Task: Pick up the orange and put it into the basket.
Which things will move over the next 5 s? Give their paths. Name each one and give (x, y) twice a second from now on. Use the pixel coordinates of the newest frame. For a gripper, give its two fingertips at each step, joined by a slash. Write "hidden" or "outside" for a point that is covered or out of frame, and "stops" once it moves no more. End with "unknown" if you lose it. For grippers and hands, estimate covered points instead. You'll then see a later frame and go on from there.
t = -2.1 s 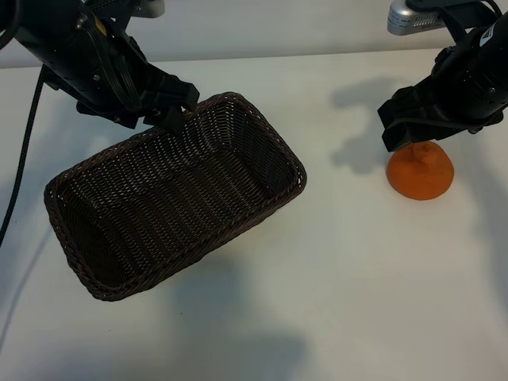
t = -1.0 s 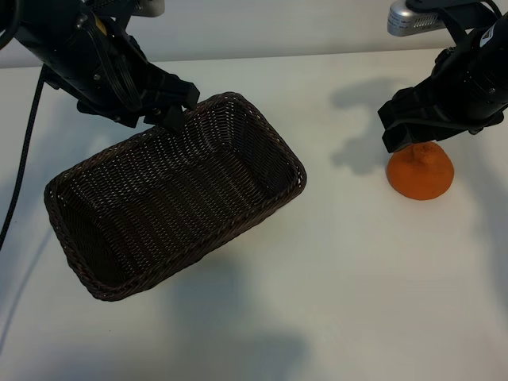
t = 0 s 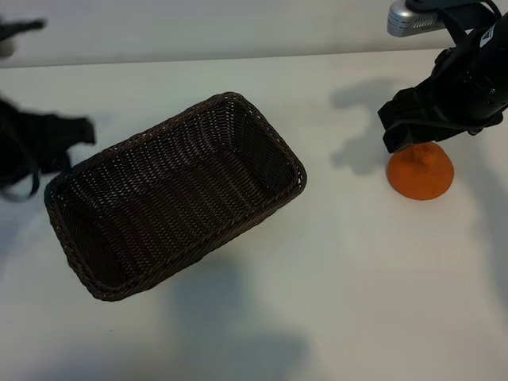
dark brown wicker basket: (175, 195) (175, 195) (175, 195) (175, 195) (178, 195) (189, 199) (180, 208) (177, 210) (181, 199) (192, 160) (219, 138)
robot's left gripper: (14, 168)/(66, 160) (15, 215)/(62, 196) (24, 251)/(68, 230) (57, 248)/(96, 228) (81, 261)/(118, 242) (92, 255)/(116, 243) (77, 230)/(100, 217) (57, 211)/(79, 197) (73, 190)/(91, 175) (88, 170)/(104, 155) (134, 139)/(148, 123)

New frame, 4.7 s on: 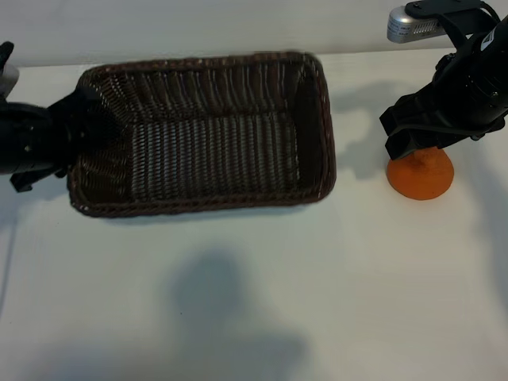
dark brown wicker basket: (204, 136) (230, 140) (250, 147) (252, 159) (252, 168) stops
robot's left gripper: (100, 145)/(114, 129) (155, 143)/(169, 129) (155, 153)/(169, 140) (160, 164)/(174, 152) (160, 166)/(174, 154) (159, 171)/(188, 146) (147, 174)/(180, 152) (122, 153)/(160, 139) (66, 113)/(110, 109) outside outside

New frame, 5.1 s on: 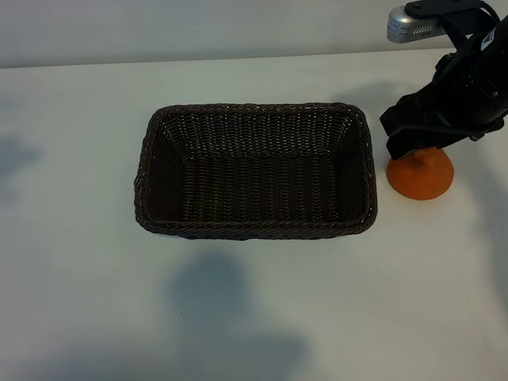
orange: (420, 170) (420, 170) (420, 170) (420, 170) (420, 170) (420, 170) (420, 170) (420, 170) (420, 171) (423, 170) (432, 162)
robot's right gripper: (396, 150)/(432, 141) (396, 150)/(431, 141) (396, 150)/(431, 140) (396, 150)/(432, 140) (396, 150)/(432, 140) (411, 132)/(449, 124) (407, 147)/(446, 138) (397, 152)/(434, 145) (391, 165)/(426, 158) (418, 168)/(424, 167) (434, 154)/(440, 152)

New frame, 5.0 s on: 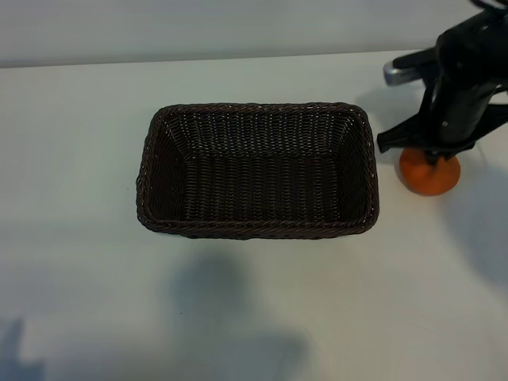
orange: (429, 167) (457, 111) (405, 120) (322, 138) (302, 176) (299, 183) (296, 189) (294, 193) stops
robot's right gripper: (431, 158)/(437, 157) (462, 95)/(469, 94) (395, 108)/(403, 106) (318, 119)/(324, 116) (297, 173)/(302, 170) (283, 189)/(299, 179) (265, 189)/(300, 171) (281, 119)/(318, 102) (437, 59)/(478, 52) (497, 49)/outside outside

